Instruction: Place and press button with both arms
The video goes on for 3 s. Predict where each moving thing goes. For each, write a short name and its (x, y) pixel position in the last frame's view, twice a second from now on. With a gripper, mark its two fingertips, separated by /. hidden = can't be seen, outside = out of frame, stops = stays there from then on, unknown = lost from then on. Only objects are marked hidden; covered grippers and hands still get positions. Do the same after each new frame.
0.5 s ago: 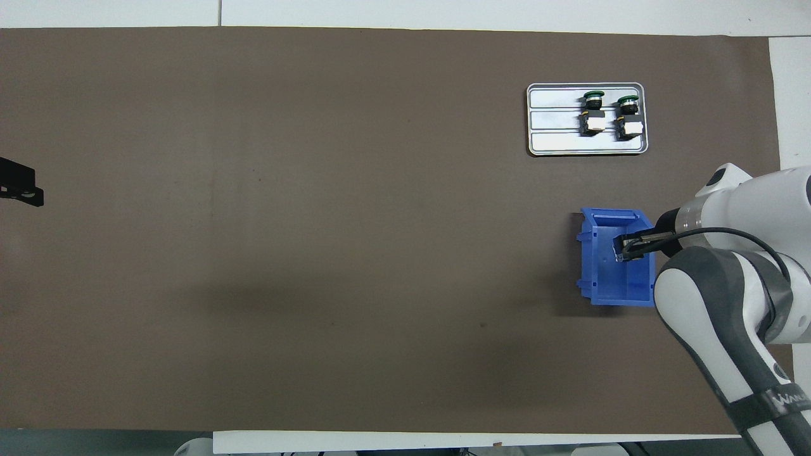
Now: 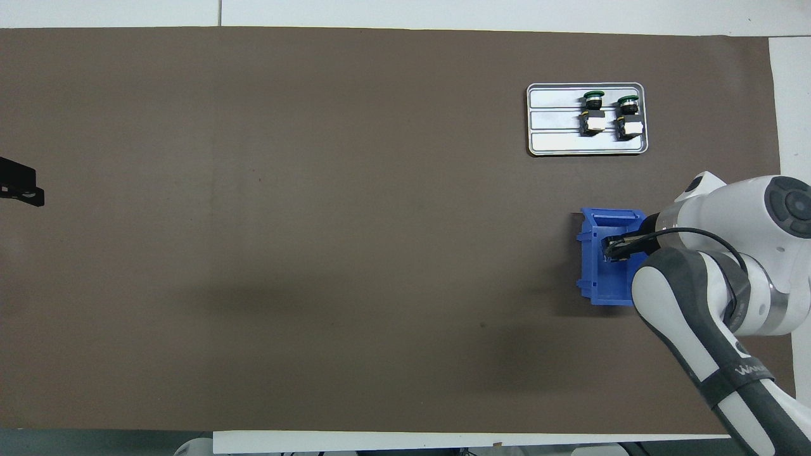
robot's right gripper: (622, 244)/(605, 246) (621, 245)/(604, 247) (626, 245)/(600, 247) (637, 238)/(607, 242) (740, 193)/(677, 202) outside/(746, 179) outside/(745, 181)

